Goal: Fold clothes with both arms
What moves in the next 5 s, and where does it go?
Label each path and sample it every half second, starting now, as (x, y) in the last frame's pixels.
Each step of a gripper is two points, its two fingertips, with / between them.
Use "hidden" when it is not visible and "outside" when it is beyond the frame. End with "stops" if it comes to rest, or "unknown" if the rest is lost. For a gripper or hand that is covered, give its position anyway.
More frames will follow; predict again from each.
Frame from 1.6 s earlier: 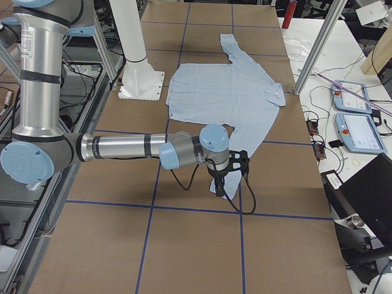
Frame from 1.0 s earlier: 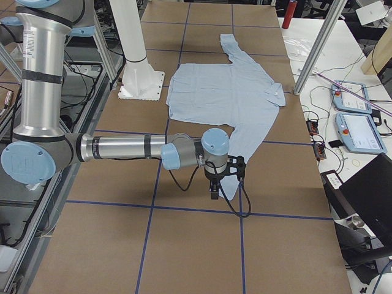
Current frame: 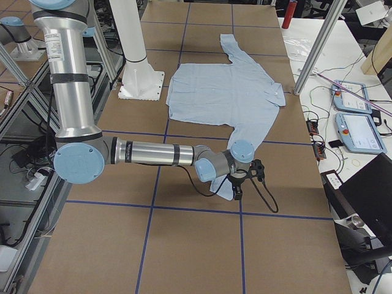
light blue long-sleeved shirt: (226, 103) (226, 103) (226, 103) (226, 103) (226, 103) (226, 103) (226, 101) (226, 98) (225, 94) stops
robot's right gripper: (230, 178)/(233, 196) (234, 180)/(239, 197) (232, 187)/(237, 202) (229, 190)/(234, 204) (230, 194)/(232, 200) (231, 191)/(231, 191) (235, 160)/(235, 161) (239, 114)/(239, 114) (253, 79)/(253, 79) (250, 67)/(250, 68) (248, 66)/(248, 66)

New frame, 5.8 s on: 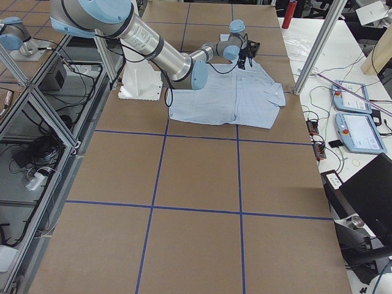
robot's left gripper: outside/(223, 2) (230, 15)/(229, 19) (230, 26)/(228, 29) (228, 28)/(228, 32) (225, 31)/(225, 35) (223, 33)/(222, 36) stops
robot's right gripper: (249, 59)/(244, 70) (244, 68)/(238, 79) (242, 76)/(235, 87) (239, 84)/(233, 96) (239, 88)/(232, 100) stops

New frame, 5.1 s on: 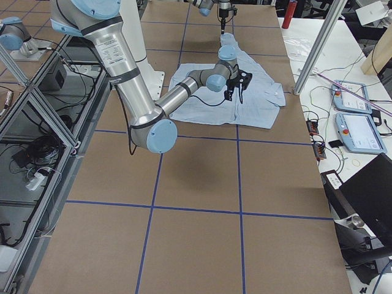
robot's left gripper: (223, 35)/(223, 35) (231, 38)/(231, 38) (234, 56)/(234, 56) (237, 77)/(237, 77) (236, 85)/(236, 85) (234, 88)/(235, 89) (228, 79)/(232, 80) (216, 62)/(219, 62) (211, 54)/(214, 54) stops
robot's right gripper: (238, 88)/(231, 100) (237, 91)/(230, 104) (237, 101)/(231, 114) (237, 107)/(232, 121) (237, 109)/(231, 123) (236, 111)/(230, 124) (222, 109)/(216, 122) (200, 104)/(192, 116) (190, 105)/(181, 115) (184, 108)/(174, 117) (177, 111)/(168, 119)

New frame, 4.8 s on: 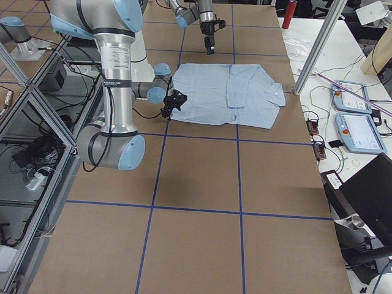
robot's left gripper: (209, 56)/(212, 55) (209, 56)/(212, 56) (209, 57)/(212, 56) (205, 59)/(209, 59) (188, 62)/(191, 66) (184, 59)/(186, 65) (183, 59)/(185, 65) (183, 60)/(185, 66) stops
robot's right gripper: (179, 111)/(170, 120) (176, 111)/(168, 119) (174, 114)/(172, 116) (176, 114)/(176, 114) stops

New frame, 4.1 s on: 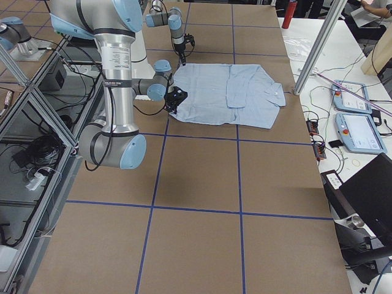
light blue long-sleeved shirt: (224, 95) (224, 95) (224, 95) (224, 94) (224, 93) (224, 91) (228, 92) (236, 93) (244, 95) (246, 96) (247, 96)
robot's left gripper: (183, 63)/(184, 66) (183, 63)/(184, 66) (183, 63)/(184, 66) (183, 64)/(183, 66) (181, 63)/(181, 63) (177, 55)/(177, 55) (202, 44)/(202, 44) (223, 44)/(223, 44) (240, 52)/(240, 52) (250, 58)/(250, 58) (254, 61)/(254, 61)
robot's right gripper: (176, 113)/(176, 113) (176, 113)/(176, 113) (176, 114)/(176, 114) (176, 114)/(175, 114) (176, 112)/(176, 112) (175, 98)/(175, 98) (191, 86)/(191, 86) (218, 87)/(218, 87) (243, 94)/(243, 94) (264, 104)/(264, 104) (269, 111)/(269, 111)

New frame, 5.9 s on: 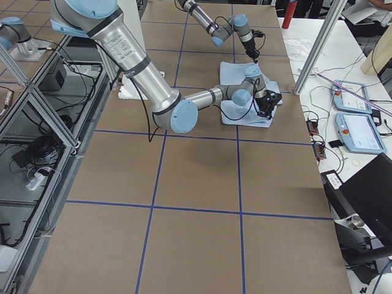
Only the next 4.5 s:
robot's right gripper: (271, 119)/(271, 119) (270, 120)/(270, 120) (272, 122)/(271, 123) (273, 114)/(265, 123) (251, 114)/(243, 124) (240, 116)/(232, 126) (234, 118)/(230, 123) (232, 119)/(229, 122) (232, 119)/(226, 127) (231, 121)/(228, 125)

